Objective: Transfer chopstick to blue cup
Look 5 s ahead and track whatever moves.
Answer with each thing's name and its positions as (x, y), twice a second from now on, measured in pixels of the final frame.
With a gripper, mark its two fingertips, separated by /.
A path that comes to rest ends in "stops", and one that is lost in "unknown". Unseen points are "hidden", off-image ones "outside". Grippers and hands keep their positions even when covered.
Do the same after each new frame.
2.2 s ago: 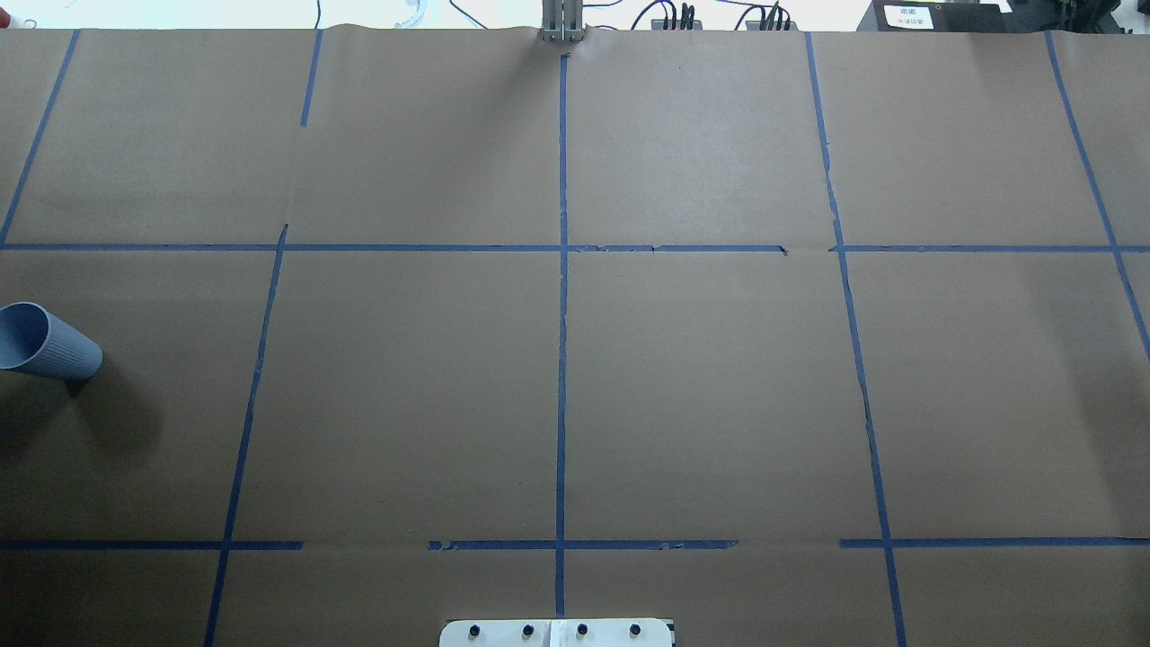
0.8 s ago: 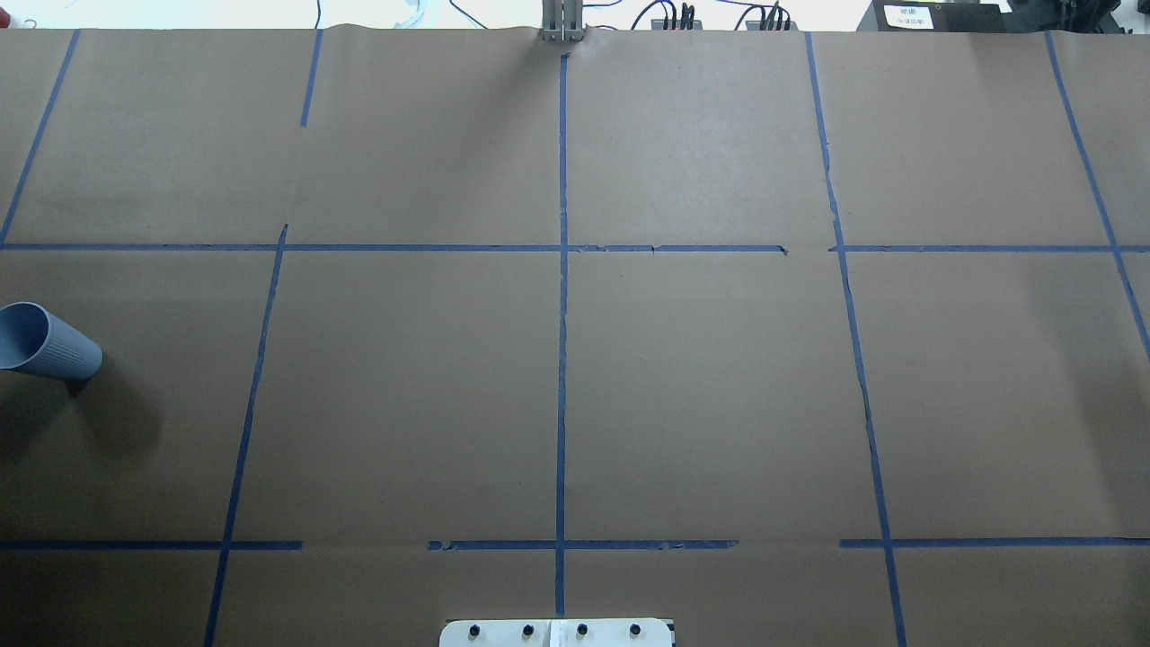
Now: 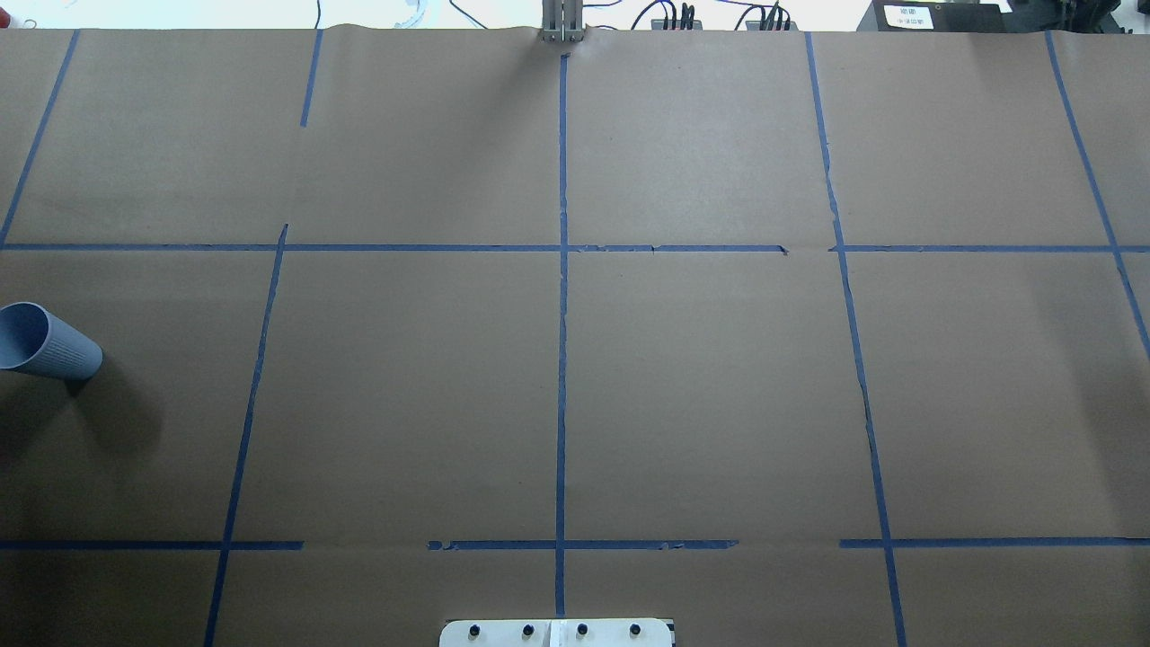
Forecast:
blue cup: (49, 343) (49, 343) (49, 343) (49, 343) (49, 343) (84, 326) (272, 322) (475, 339) (554, 363) (567, 370) (569, 374)
robot's left gripper: outside outside outside outside outside/(18, 336) (22, 321)/(30, 321) (212, 286)/(215, 285) (472, 352)/(476, 351) (524, 363)/(527, 362) (530, 377)/(534, 376) (501, 351)/(553, 339)

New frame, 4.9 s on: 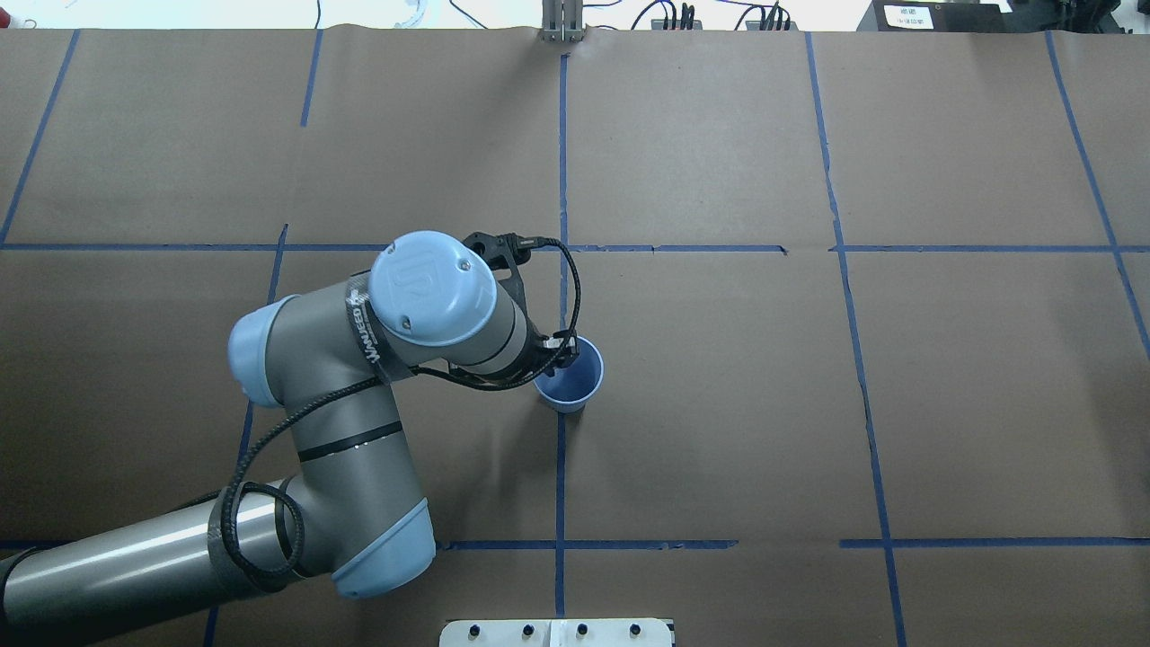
pink chopstick: hidden hidden hidden hidden hidden hidden hidden hidden hidden (993, 246) (760, 276)
robot's left gripper: (514, 367)/(549, 360) (446, 309)/(520, 285) (364, 281)/(438, 255) (344, 286)/(418, 262) (343, 285)/(416, 261) (342, 285)/(416, 260) (342, 285)/(416, 261) (338, 287)/(412, 263) (326, 295)/(398, 272) stops
robot's right gripper: outside outside outside outside outside outside outside outside outside (949, 239)/(956, 243) (717, 290)/(725, 295)

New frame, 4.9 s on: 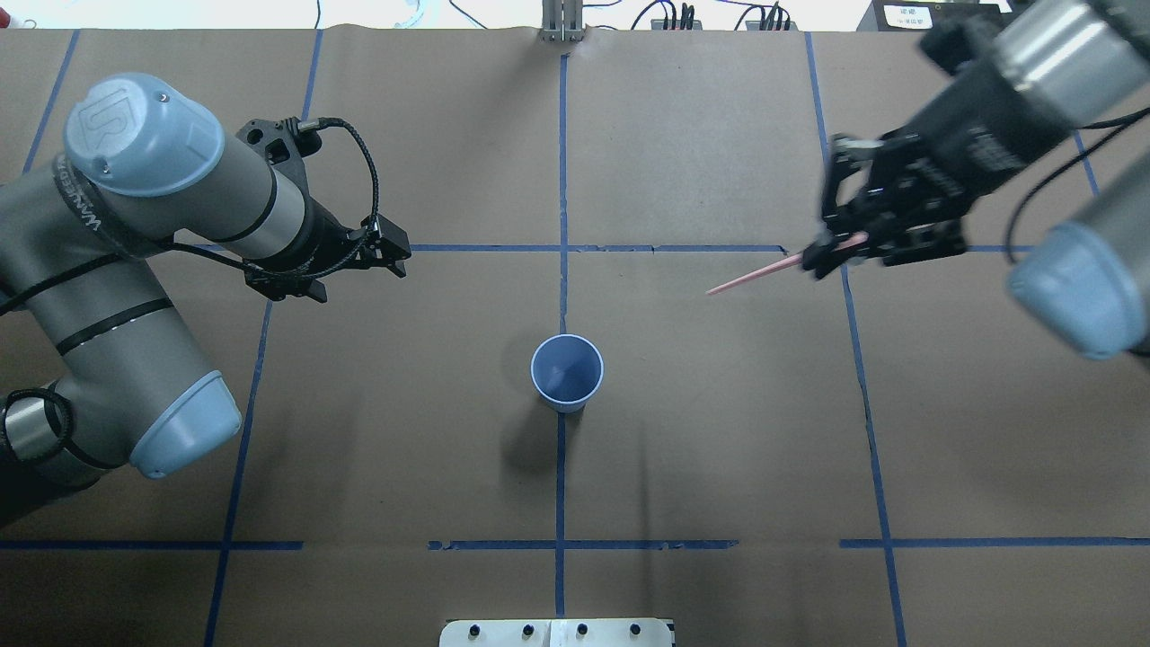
pink chopstick: (787, 264) (693, 303) (624, 335) (603, 351) (582, 368) (582, 390) stops
robot's left gripper: (327, 294)/(399, 271) (327, 294)/(399, 271) (327, 294)/(399, 271) (328, 295)/(399, 272) (328, 297)/(399, 274) (327, 297)/(398, 274) (295, 304)/(368, 288) (199, 308)/(274, 306) (43, 297)/(120, 312) outside outside
robot's right gripper: (767, 275)/(774, 280) (655, 323)/(663, 328) (611, 337)/(619, 341) (581, 341)/(588, 345) (565, 353)/(587, 364) (555, 327)/(620, 360) (697, 254)/(768, 301) (909, 242)/(978, 265) (1126, 275)/outside outside outside

